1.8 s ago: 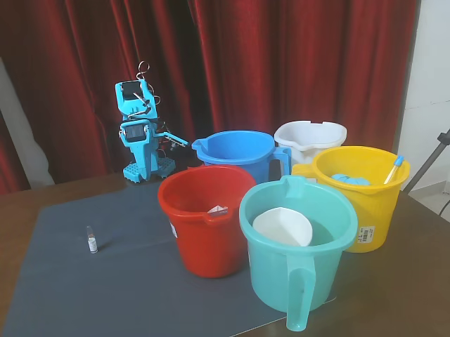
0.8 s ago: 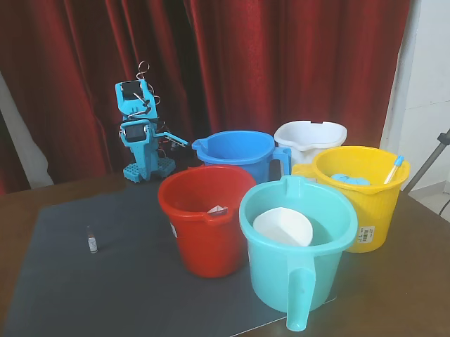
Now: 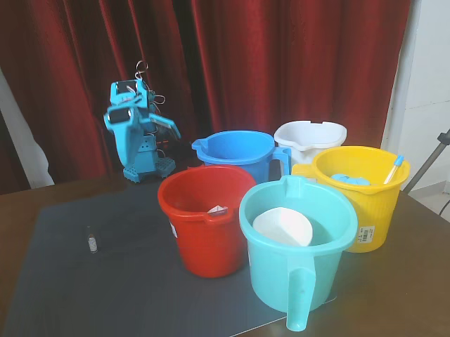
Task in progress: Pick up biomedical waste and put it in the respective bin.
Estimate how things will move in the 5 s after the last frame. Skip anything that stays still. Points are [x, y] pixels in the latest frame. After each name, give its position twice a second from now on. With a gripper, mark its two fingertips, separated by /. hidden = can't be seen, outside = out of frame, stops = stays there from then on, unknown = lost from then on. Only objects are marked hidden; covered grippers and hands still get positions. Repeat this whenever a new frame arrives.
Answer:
gripper: [129, 166]/[129, 166] [108, 140]/[108, 139] [90, 189]/[90, 189] [84, 222]/[81, 224] [88, 219]/[81, 225] [90, 216]/[83, 223] [79, 219]/[71, 225] [79, 220]/[71, 225] [83, 240]/[76, 247] [91, 240]/[87, 245] [92, 240]/[88, 245]

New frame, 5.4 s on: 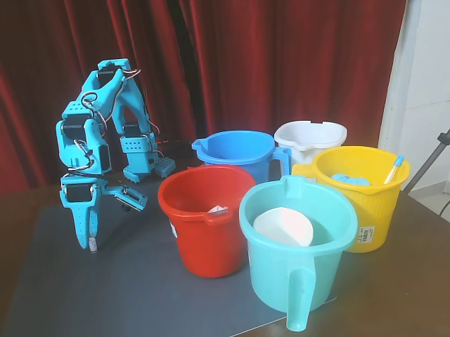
small glass ampoule with white label: [91, 240] [91, 241] [90, 244] [100, 230] [127, 195] [184, 142] [221, 121] [236, 139] [236, 142] [236, 151] hidden
gripper: [92, 240]/[85, 249] [92, 240]/[88, 244] [92, 242]/[91, 244] [88, 242]/[86, 244] [125, 192]/[124, 193] [189, 137]/[188, 136] [229, 112]/[229, 111] [238, 137]/[239, 137] [237, 140]/[238, 140] [239, 154]/[240, 154] [240, 155]/[243, 155]

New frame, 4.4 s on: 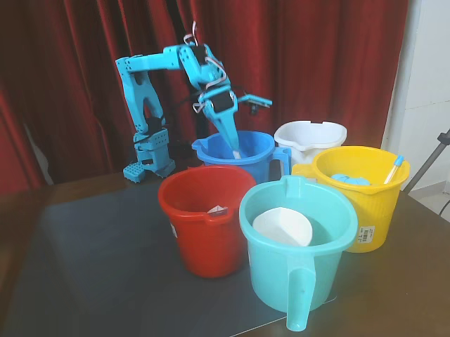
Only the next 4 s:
gripper: [238, 151]/[238, 151] [240, 155]/[243, 155] [216, 112]/[216, 112] [168, 78]/[168, 78] [147, 128]/[147, 128] [151, 176]/[151, 176] [147, 180]/[147, 180] stops

